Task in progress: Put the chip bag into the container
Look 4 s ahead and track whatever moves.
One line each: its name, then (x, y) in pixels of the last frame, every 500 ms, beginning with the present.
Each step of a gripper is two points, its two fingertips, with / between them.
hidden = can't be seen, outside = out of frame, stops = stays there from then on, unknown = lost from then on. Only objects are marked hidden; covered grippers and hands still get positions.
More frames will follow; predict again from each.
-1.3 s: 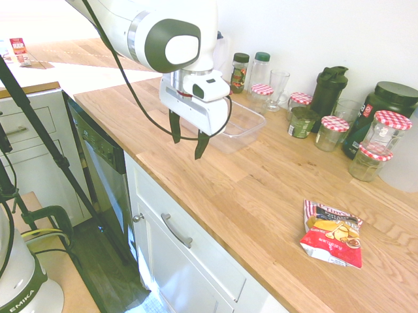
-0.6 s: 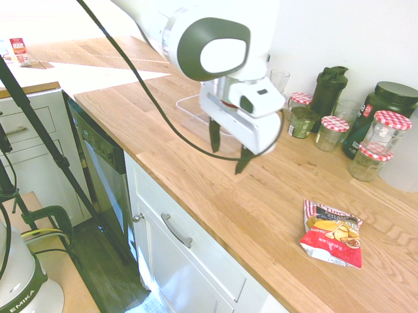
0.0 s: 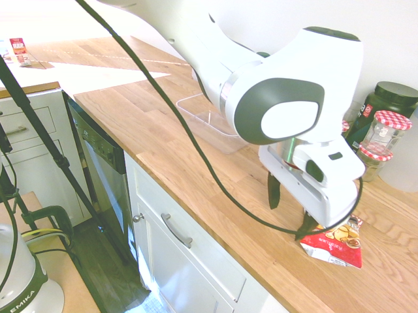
red chip bag: (332, 233) (332, 233) (333, 234) (334, 233) (336, 230) (336, 215) (279, 137) (227, 80) (216, 99)
gripper: (297, 234)/(273, 205) (322, 256)/(295, 223) (334, 260)/(306, 230) (330, 249)/(309, 228) (318, 238)/(309, 229) (317, 219)/(317, 219) (279, 130)/(279, 130) (216, 56)/(216, 56) (208, 82)/(208, 82)

